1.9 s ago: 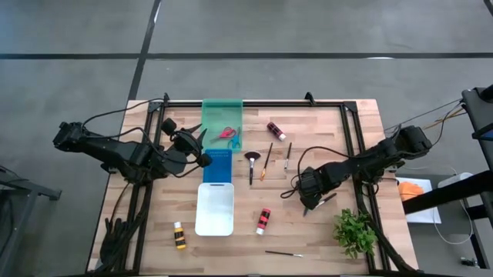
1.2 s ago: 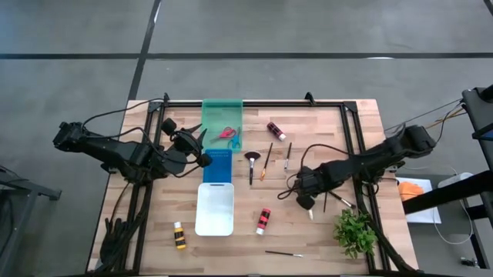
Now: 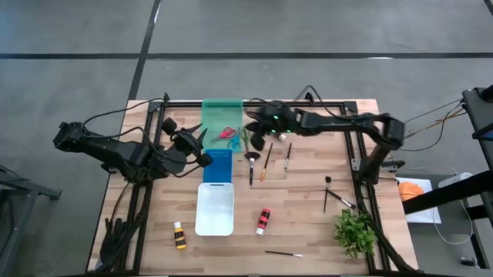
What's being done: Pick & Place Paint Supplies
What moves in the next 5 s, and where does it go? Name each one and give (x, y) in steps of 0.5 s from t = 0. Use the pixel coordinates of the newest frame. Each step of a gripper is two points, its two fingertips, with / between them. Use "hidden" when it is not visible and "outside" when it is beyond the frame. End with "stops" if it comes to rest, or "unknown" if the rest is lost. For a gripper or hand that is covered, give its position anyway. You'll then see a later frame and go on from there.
green scissors: (246, 140) (229, 123) (226, 122) (226, 121) (219, 118) (215, 118) stops
robot's left gripper: (202, 123)/(207, 128) (204, 125)/(209, 130) (205, 125)/(209, 130) (205, 125)/(209, 130) (205, 125)/(209, 130) (208, 129)/(212, 134) stops
robot's right gripper: (244, 127)/(244, 127) (228, 109)/(228, 109) (227, 110)/(227, 110) (227, 109)/(227, 109) (226, 111)/(228, 107) (242, 125)/(243, 118) (270, 160)/(269, 151) (283, 168)/(280, 159) (281, 159)/(280, 150) (279, 145)/(282, 138) (279, 138)/(284, 132)

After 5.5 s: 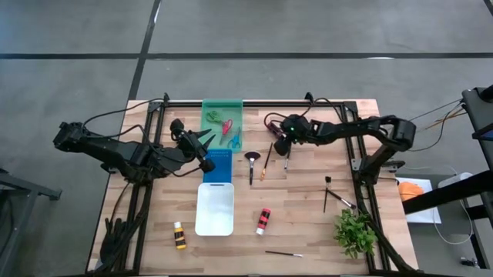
magenta paint bottle: (276, 131) (276, 131) (276, 131) (270, 138) (269, 153) (268, 169) (267, 173) (267, 174) (267, 175) (267, 175) (267, 168)
robot's left gripper: (211, 129)/(215, 134) (211, 129)/(215, 134) (211, 129)/(215, 134) (219, 139)/(221, 145) (242, 162)/(242, 167) (254, 165)/(253, 180) (261, 168)/(259, 183) (261, 167)/(259, 182) (260, 169)/(259, 180) (260, 170)/(259, 179) (257, 164)/(257, 173)
robot's right gripper: (277, 137)/(282, 132) (278, 139)/(283, 134) (279, 139)/(282, 135) (273, 147)/(275, 143) (273, 168)/(272, 163) (275, 178)/(274, 173) (275, 181)/(273, 176) (275, 181)/(273, 176) (275, 181)/(274, 176) (276, 185)/(272, 174) (278, 185)/(273, 166)

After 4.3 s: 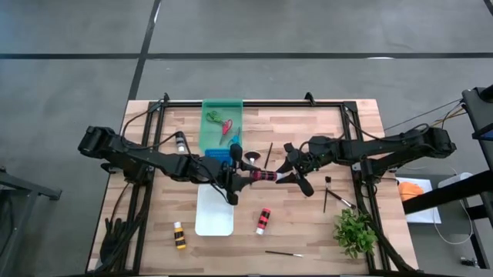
magenta paint bottle: (267, 175) (267, 172) (267, 161) (271, 151) (271, 157) (270, 162) stops
robot's left gripper: (260, 171)/(259, 178) (259, 168)/(258, 176) (257, 154)/(258, 165) (260, 144)/(261, 154) (261, 150)/(261, 160) (261, 152)/(260, 162) stops
robot's right gripper: (275, 182)/(274, 177) (278, 188)/(271, 171) (278, 173)/(281, 154) (281, 166)/(289, 150) (280, 174)/(285, 158) (281, 174)/(284, 166) (282, 172)/(284, 166) (282, 174)/(284, 167) (284, 172)/(287, 165) (288, 175)/(290, 166) (284, 177)/(288, 163)

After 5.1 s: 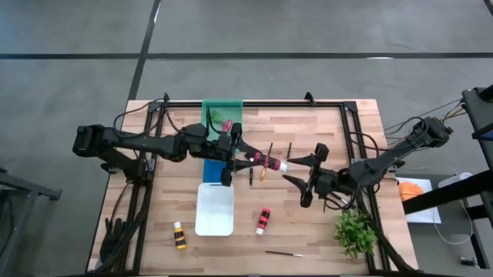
magenta paint bottle: (270, 162) (270, 162) (270, 161) (267, 159) (262, 156) (256, 152) (241, 155) (231, 157) (228, 157) (224, 158) (223, 157)
robot's left gripper: (261, 154)/(259, 164) (261, 155)/(259, 165) (261, 154)/(259, 164) (260, 146)/(260, 158) (247, 137)/(246, 160) (223, 128)/(229, 150) (182, 110)/(200, 120) (179, 111)/(197, 123) (179, 113)/(196, 126) (179, 116)/(196, 129) (172, 119)/(189, 131)
robot's right gripper: (283, 175)/(288, 161) (282, 173)/(286, 159) (282, 167)/(284, 161) (282, 168)/(283, 161) (281, 166)/(283, 160) (267, 156)/(267, 150) (245, 158)/(244, 152) (235, 160)/(233, 155) (230, 161)/(228, 157) (229, 158)/(226, 154) (227, 158)/(225, 153)

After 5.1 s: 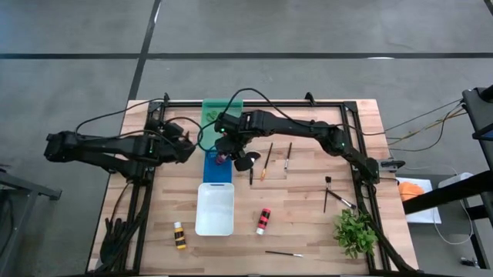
robot's left gripper: (171, 119)/(188, 131) (167, 116)/(185, 127) stops

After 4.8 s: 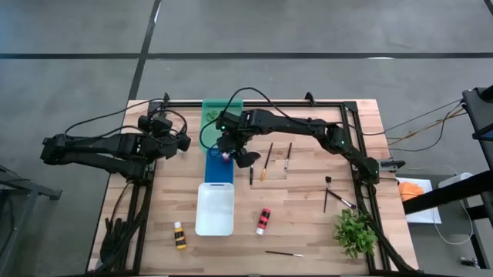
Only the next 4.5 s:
robot's left gripper: (167, 114)/(185, 124) (167, 114)/(185, 124) (167, 114)/(185, 124) (167, 114)/(185, 124) (168, 116)/(187, 126) (172, 119)/(189, 130) (182, 120)/(198, 130) (183, 108)/(200, 119) (185, 111)/(202, 122) (203, 119)/(213, 133)
robot's right gripper: (230, 157)/(226, 148) (230, 157)/(226, 148) (230, 157)/(226, 149) (230, 156)/(226, 147) (251, 164)/(248, 156) (274, 167)/(272, 156) (298, 165)/(297, 155) (299, 168)/(297, 158) (299, 167)/(297, 156) (300, 175)/(297, 165)

